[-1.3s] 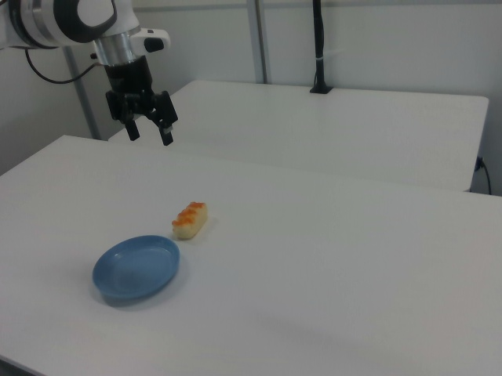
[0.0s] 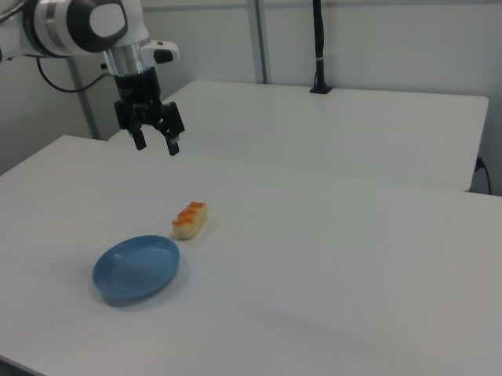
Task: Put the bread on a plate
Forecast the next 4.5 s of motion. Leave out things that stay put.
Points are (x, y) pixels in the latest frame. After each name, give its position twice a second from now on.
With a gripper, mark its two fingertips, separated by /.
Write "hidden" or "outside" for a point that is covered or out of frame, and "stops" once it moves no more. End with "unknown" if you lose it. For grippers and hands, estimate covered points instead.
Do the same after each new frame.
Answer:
toasted bread roll: (190, 220) (190, 220) (189, 220) (188, 220) (181, 222) (159, 230) (141, 241) (133, 257) stops
gripper: (176, 155)/(146, 150) (187, 173)/(157, 168) (201, 198)/(172, 194) (205, 220)/(177, 216) (199, 222)/(186, 219) (181, 211)/(168, 209) (150, 245)/(138, 242) (146, 260)/(133, 256) (153, 252)/(126, 244) (154, 198)/(127, 191)

